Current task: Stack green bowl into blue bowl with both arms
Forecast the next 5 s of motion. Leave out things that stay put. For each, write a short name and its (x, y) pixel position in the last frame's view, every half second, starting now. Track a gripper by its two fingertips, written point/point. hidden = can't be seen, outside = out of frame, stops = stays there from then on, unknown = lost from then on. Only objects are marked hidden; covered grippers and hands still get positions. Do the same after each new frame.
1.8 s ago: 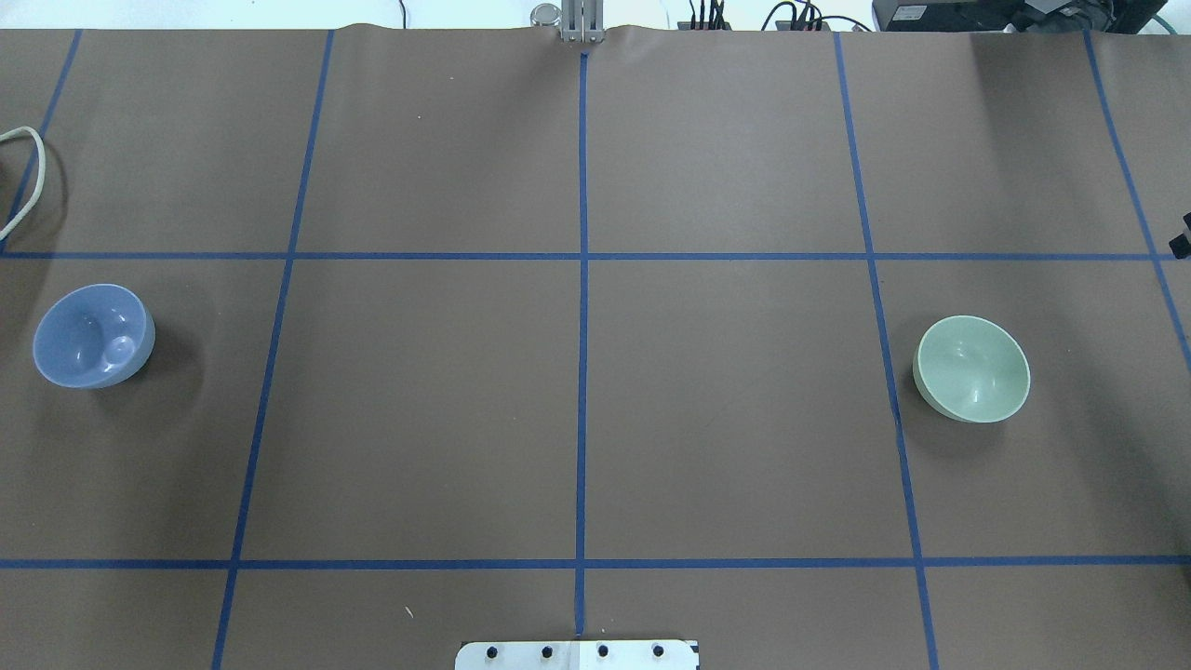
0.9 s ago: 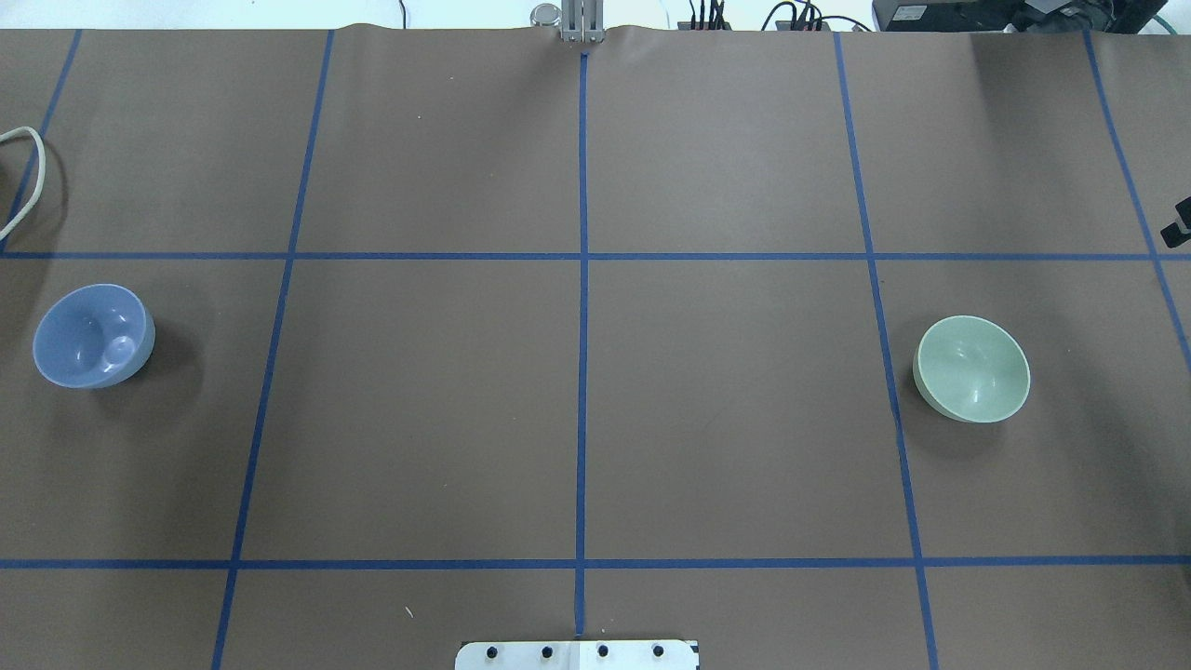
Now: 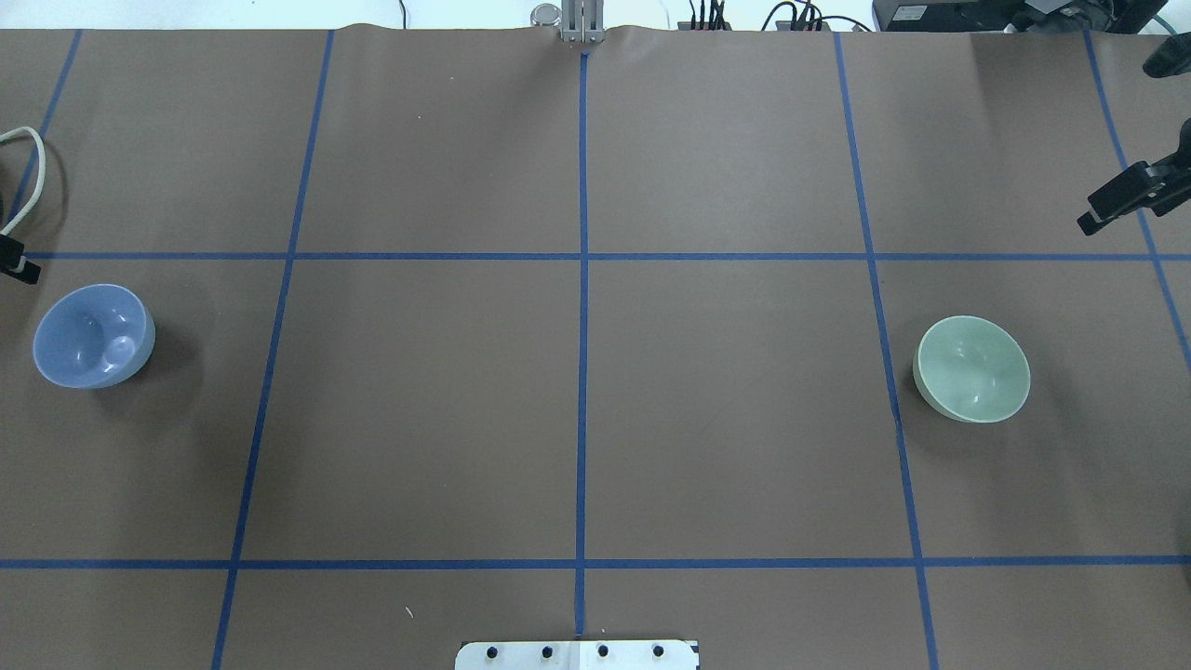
blue bowl: (93, 337) (93, 337) (93, 337) (93, 337) (93, 337) (99, 336) (112, 329) (136, 303) (227, 265) (330, 241) (440, 256)
robot's left gripper: outside/(31, 275) outside/(47, 296) outside/(60, 311) (18, 325)/(72, 326) (39, 333)/(73, 334) (46, 335)/(69, 336) (62, 331)/(70, 331) (87, 311)/(90, 310) (154, 271)/(156, 270) (290, 261)/(293, 260) (393, 281)/(396, 279)
robot's right gripper: (1090, 229)/(1156, 211) (1051, 256)/(1113, 236) (1034, 276)/(1093, 254) (1028, 280)/(1086, 258) (1025, 281)/(1084, 259) (1022, 284)/(1080, 261) (1019, 283)/(1077, 261) (1019, 283)/(1076, 260) (1018, 284)/(1076, 261) (1019, 287)/(1075, 264) (1018, 294)/(1070, 270)

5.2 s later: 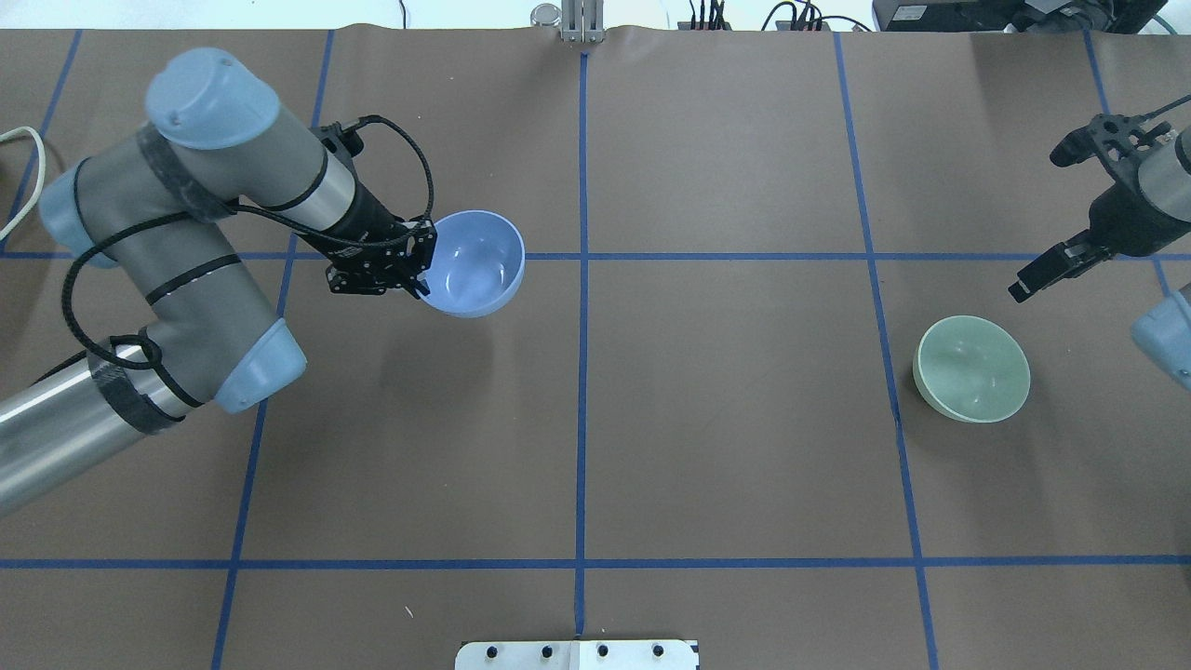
blue bowl: (471, 262) (533, 304) (563, 331) (575, 346) stops
robot's left gripper: (421, 290)/(424, 289) (481, 326)/(484, 325) (512, 351)/(515, 350) (522, 363)/(525, 362) (524, 366)/(535, 362) (494, 353)/(558, 333) (453, 286)/(521, 263) (422, 244)/(492, 221) stops
robot's right gripper: (1018, 297)/(1070, 273) (1016, 310)/(1066, 286) (1012, 316)/(1062, 291) (1008, 320)/(1057, 294) (999, 324)/(1048, 299) (999, 328)/(1047, 303) (997, 357)/(1038, 335) (998, 380)/(1031, 358) (1001, 375)/(1015, 365) (1003, 371)/(1011, 365) (1002, 363)/(1005, 361)

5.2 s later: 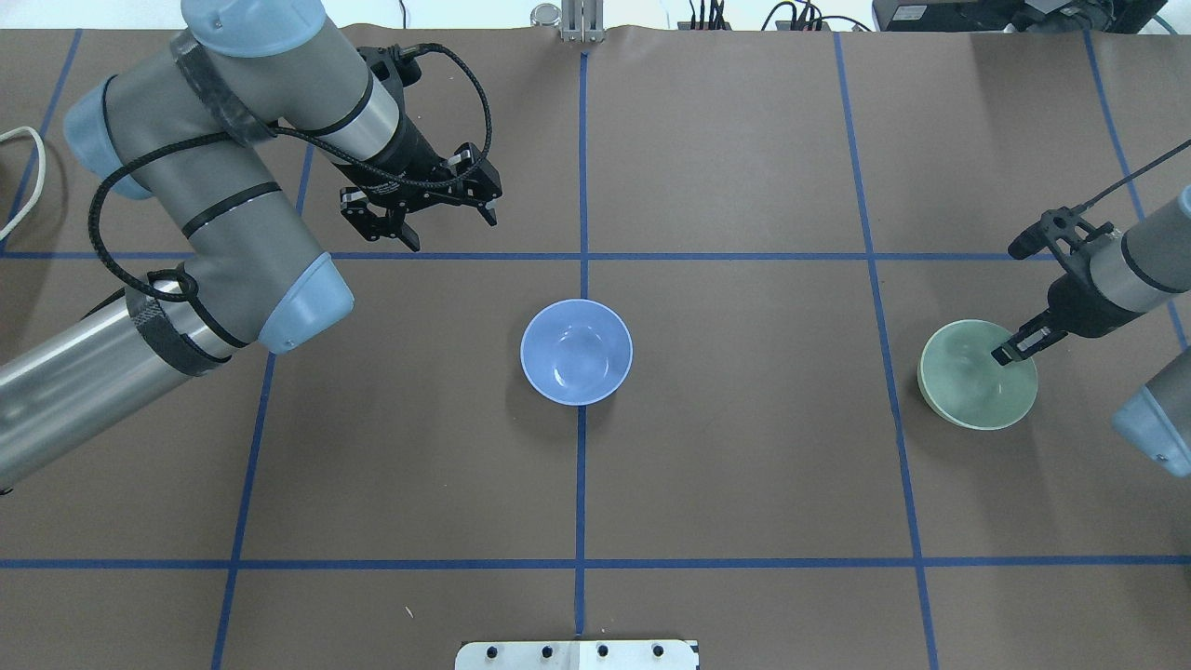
green bowl: (977, 374) (969, 359) (942, 315) (839, 270) (710, 257) (613, 273) (573, 297) (562, 323) (562, 333) (566, 335) (570, 339)
robot's left gripper: (420, 242)/(489, 219) (416, 239)/(485, 216) (341, 213)/(411, 194) (242, 189)/(311, 181) (171, 197)/(239, 198) (139, 206)/(206, 211) stops
robot's right gripper: (1001, 360)/(1003, 358) (996, 349)/(999, 348) (969, 308)/(972, 307) (877, 262)/(880, 261) (747, 264)/(751, 263) (658, 284)/(662, 284) (613, 318)/(617, 318) (607, 341)/(612, 341) (614, 341)/(619, 341) stops

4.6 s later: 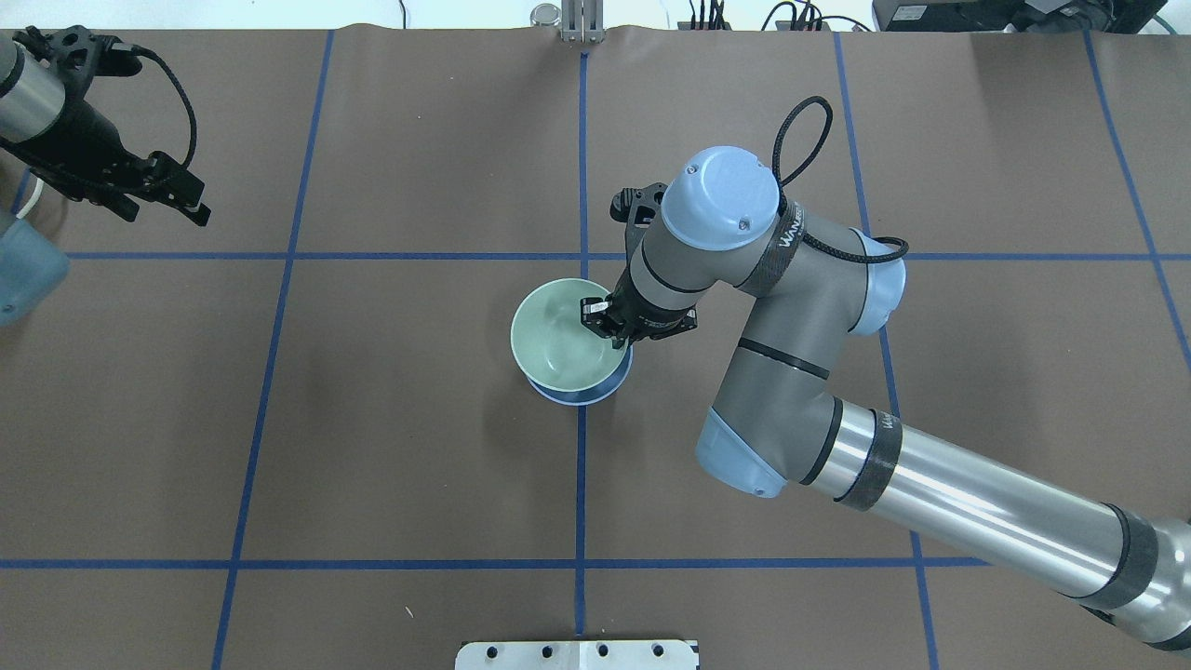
robot's left gripper: (137, 213)/(203, 218) (137, 213)/(203, 218) (137, 213)/(204, 218) (137, 213)/(204, 218) (136, 213)/(203, 218) (116, 197)/(184, 203) outside/(65, 167) outside outside outside outside
robot's right gripper: (618, 344)/(622, 344) (619, 348)/(623, 348) (619, 350)/(626, 350) (602, 344)/(646, 344) (595, 305)/(665, 307) (651, 242)/(716, 247) (800, 217)/(865, 223) (926, 256)/(1000, 254) (1092, 286)/(1171, 281) outside outside

